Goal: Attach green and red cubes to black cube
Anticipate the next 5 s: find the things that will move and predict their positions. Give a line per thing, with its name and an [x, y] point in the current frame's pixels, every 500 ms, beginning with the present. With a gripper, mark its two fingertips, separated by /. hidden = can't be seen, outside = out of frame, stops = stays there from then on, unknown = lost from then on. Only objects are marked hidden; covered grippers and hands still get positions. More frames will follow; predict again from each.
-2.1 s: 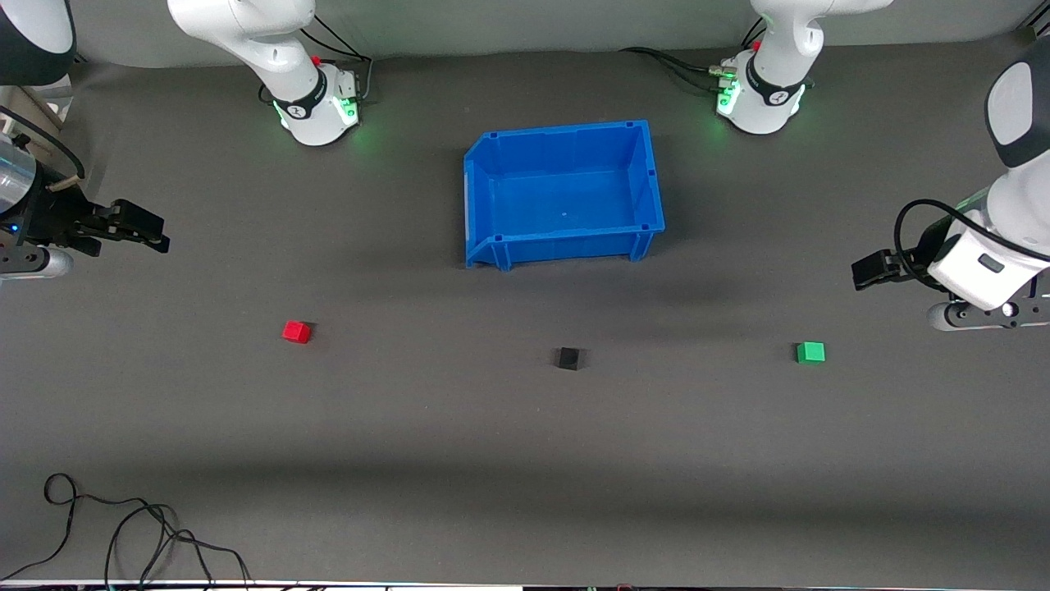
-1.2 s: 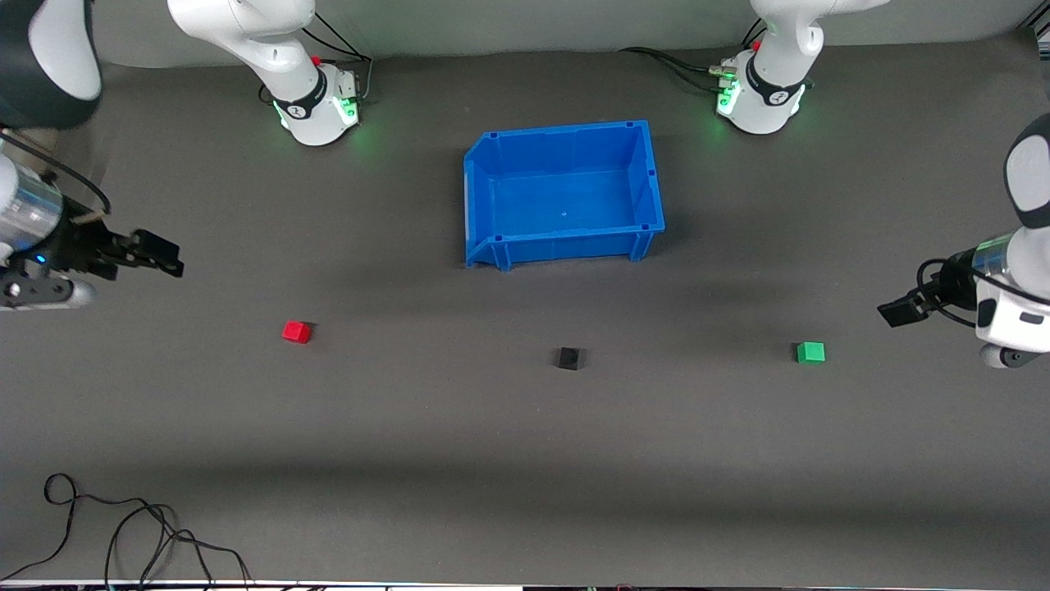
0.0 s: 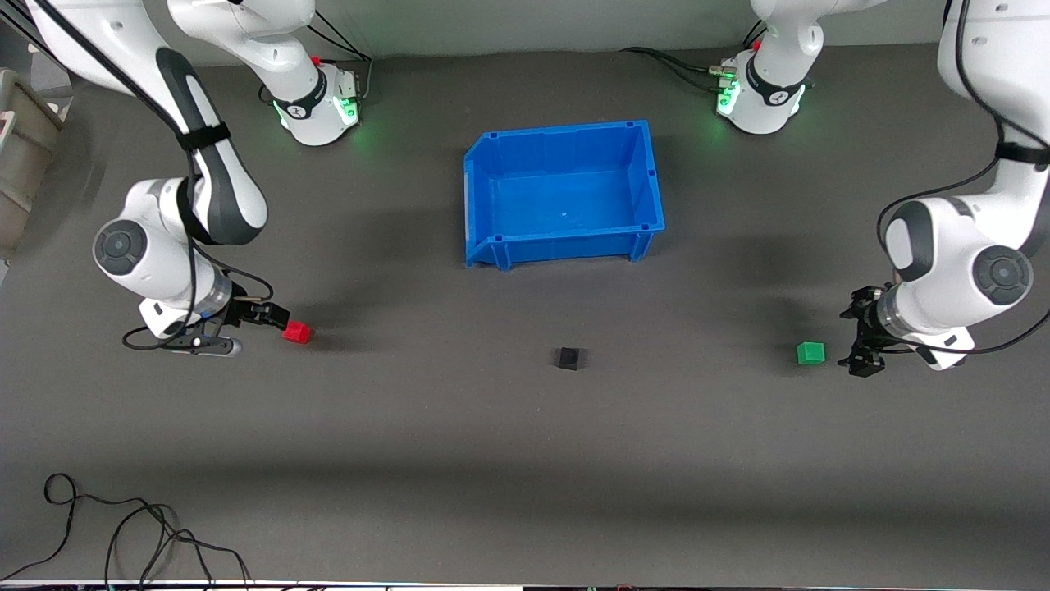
green cube: [810, 353] [810, 353] [810, 353] [810, 353] [812, 354] [810, 364] [792, 375] [775, 376] [758, 377] [743, 379] [731, 384]
robot's left gripper: [842, 362]/[844, 318] [821, 372]/[819, 331] [822, 372]/[820, 337] [819, 370]/[817, 338] [817, 365]/[816, 347] [824, 373]/[823, 355] [785, 385]/[784, 366] [756, 387]/[754, 367] stops
robot's right gripper: [240, 323]/[283, 326] [267, 336]/[304, 345] [277, 341]/[313, 349] [278, 340]/[314, 349] [290, 346]/[307, 350] [298, 349]/[298, 349] [298, 345]/[324, 349] [290, 343]/[328, 342] [292, 338]/[330, 336] [297, 340]/[324, 337] [301, 341]/[319, 338]

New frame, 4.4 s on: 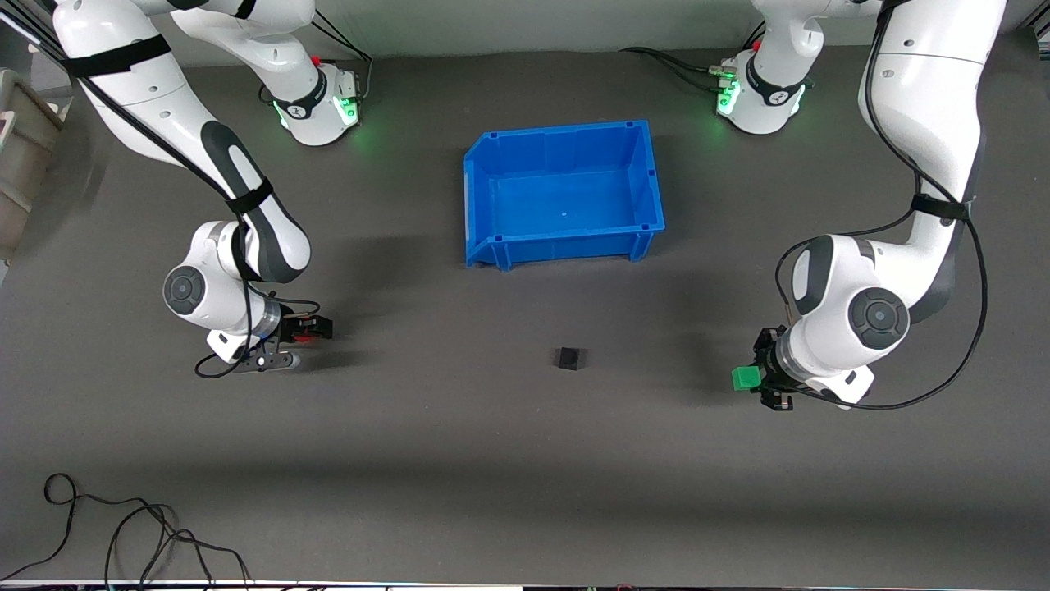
red cube: [305, 330] [295, 329] [286, 327] [300, 327] [372, 327] [428, 335] [469, 347] [508, 358] [523, 359] [530, 365] [534, 370]
green cube: [746, 378] [735, 382] [723, 387] [680, 385] [637, 374] [619, 370] [607, 369] [597, 368] [590, 365] stops
robot's left gripper: [755, 390]/[752, 370] [757, 393]/[754, 373] [748, 397]/[745, 377] [680, 396]/[679, 377] [649, 387]/[648, 369] [614, 373]/[614, 355] [609, 383]/[609, 365] [606, 381]/[606, 363] [599, 377]/[600, 360] [597, 377]/[598, 359] [592, 382]/[591, 364]
robot's right gripper: [292, 339]/[329, 335] [301, 341]/[319, 338] [284, 338]/[300, 340] [280, 327]/[293, 340] [370, 320]/[374, 339] [456, 331]/[455, 351] [482, 349]/[479, 369] [503, 350]/[500, 369] [517, 351]/[514, 370] [524, 354]/[521, 373] [529, 364]/[526, 383]

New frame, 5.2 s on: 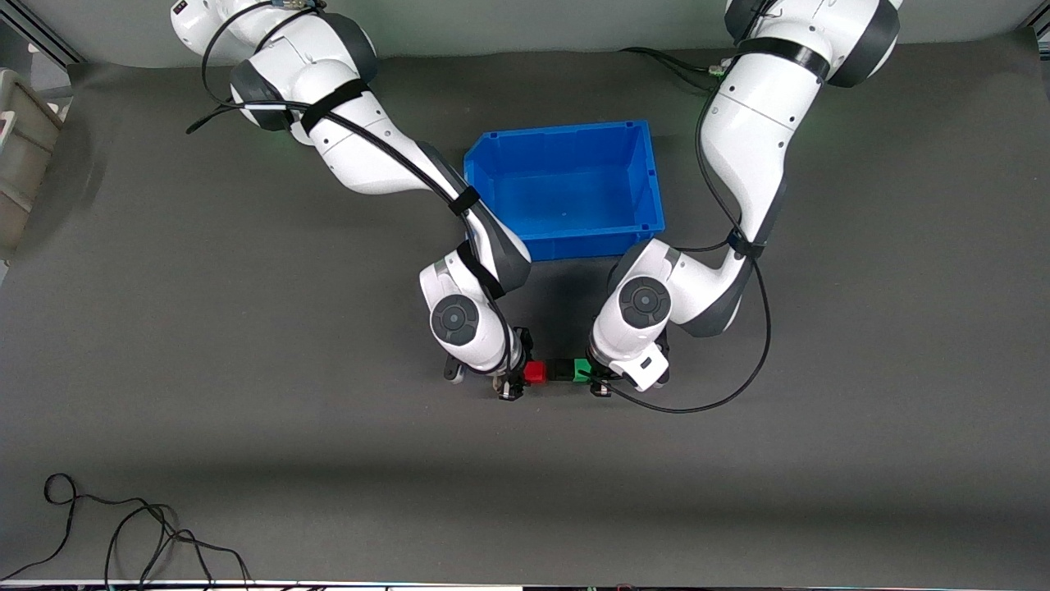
robot's left gripper: [592, 382]/[591, 364] [593, 381]/[592, 363] [593, 386]/[592, 368] [593, 387]/[592, 369] [592, 388]/[591, 370] [592, 395]/[590, 366] [606, 409]/[605, 366] [679, 393]/[696, 346] [752, 363]/[790, 327] [832, 307]/[888, 287] [871, 260]/[936, 255]
robot's right gripper: [530, 366]/[526, 384] [534, 368]/[531, 386] [541, 366]/[537, 384] [541, 366]/[537, 384] [541, 364]/[537, 388] [539, 363]/[532, 404] [481, 339]/[491, 389] [311, 286]/[349, 328] [171, 240]/[231, 256] [140, 252]/[203, 254] [92, 251]/[152, 250]

